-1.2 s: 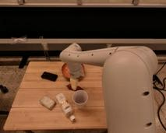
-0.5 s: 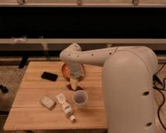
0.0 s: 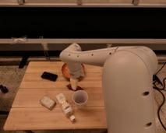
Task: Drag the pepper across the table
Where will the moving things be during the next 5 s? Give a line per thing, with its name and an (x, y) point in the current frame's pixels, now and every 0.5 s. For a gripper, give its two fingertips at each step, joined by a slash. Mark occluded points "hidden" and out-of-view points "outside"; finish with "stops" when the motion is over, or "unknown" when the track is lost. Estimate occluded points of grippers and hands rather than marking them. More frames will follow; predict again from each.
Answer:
dried red pepper: (75, 88) (75, 88) (75, 88) (75, 88) (75, 88) (75, 88) (75, 88) (75, 88) (78, 88) (83, 89) (87, 90)
robot's right gripper: (74, 89)/(82, 77) (74, 89)/(82, 77) (75, 90)/(82, 77) (75, 94)/(82, 81) (77, 95)/(84, 83) (77, 95)/(84, 83) (77, 94)/(82, 85) (80, 89)/(81, 88) (83, 89)/(83, 88) (88, 91)/(88, 90) (92, 92)/(92, 91)

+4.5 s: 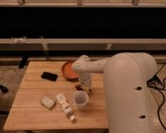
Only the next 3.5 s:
dried red pepper: (83, 89) (87, 90) (91, 92) (96, 93) (101, 95) (105, 97) (108, 99) (110, 100)
robot's right gripper: (88, 91)/(88, 90) (92, 92)/(92, 91) (96, 93)/(96, 93) (101, 95)/(101, 94) (106, 97)/(106, 96) (110, 99)/(111, 99) (111, 105)/(117, 98) (110, 108)/(121, 97)

